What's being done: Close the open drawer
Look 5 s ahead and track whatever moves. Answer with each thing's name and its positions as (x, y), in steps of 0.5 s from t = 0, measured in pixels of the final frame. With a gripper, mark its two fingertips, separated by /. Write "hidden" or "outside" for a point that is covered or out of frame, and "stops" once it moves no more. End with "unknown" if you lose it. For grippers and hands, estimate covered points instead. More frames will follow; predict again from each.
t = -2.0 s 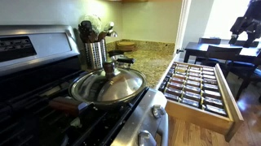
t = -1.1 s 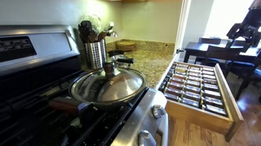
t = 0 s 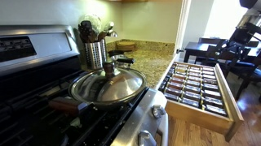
wooden spice drawer: (198, 95) (198, 95) (198, 95) (198, 95) (198, 95) (198, 95) (198, 95) (198, 95) (198, 95) (198, 95) (192, 94)
gripper: (230, 66)/(216, 60) (230, 73)/(215, 68) (223, 82)/(208, 77) (222, 88)/(207, 83) (223, 87)/(208, 82) (231, 83)/(215, 80) (233, 85)/(216, 81) (235, 90)/(217, 85) (228, 92)/(211, 88) (226, 94)/(210, 90) (222, 92)/(207, 87)

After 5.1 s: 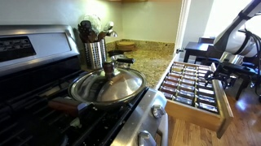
wooden spice drawer: (192, 94) (180, 91) (177, 90) (177, 90) (177, 90) (177, 90) (176, 90) (176, 90) (176, 90) (173, 90) (165, 88)
gripper: (220, 92)/(205, 87) (208, 83)/(195, 78) (199, 72)/(186, 67) (217, 74)/(203, 70) (218, 79)/(203, 74) (212, 83)/(197, 78) (204, 84)/(191, 79) (204, 84)/(191, 79) (203, 87)/(191, 81) (200, 87)/(188, 81) (191, 84)/(180, 78)

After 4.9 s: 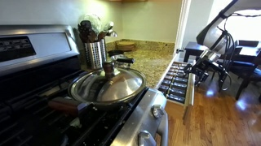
wooden spice drawer: (167, 88) (161, 87) (158, 86) (155, 86) (154, 85) stops
gripper: (193, 85)/(183, 79) (185, 82)/(175, 76) (183, 81)/(173, 74) (180, 80)/(171, 73) (176, 78)/(167, 70) (172, 77)/(164, 69) (177, 78)/(169, 70) (182, 77)/(173, 69) (181, 78)/(172, 70) (177, 79)/(169, 70) (175, 79)/(168, 70)

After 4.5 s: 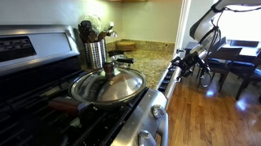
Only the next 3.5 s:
wooden spice drawer: (153, 85) (152, 85) (152, 85) (150, 85) (149, 84) (148, 84) stops
gripper: (176, 79)/(168, 70) (175, 79)/(168, 70) (174, 79)/(167, 70) (171, 78)/(165, 69) (171, 78)/(164, 69) (170, 78)/(163, 70) (168, 79)/(161, 70) (180, 82)/(172, 74)

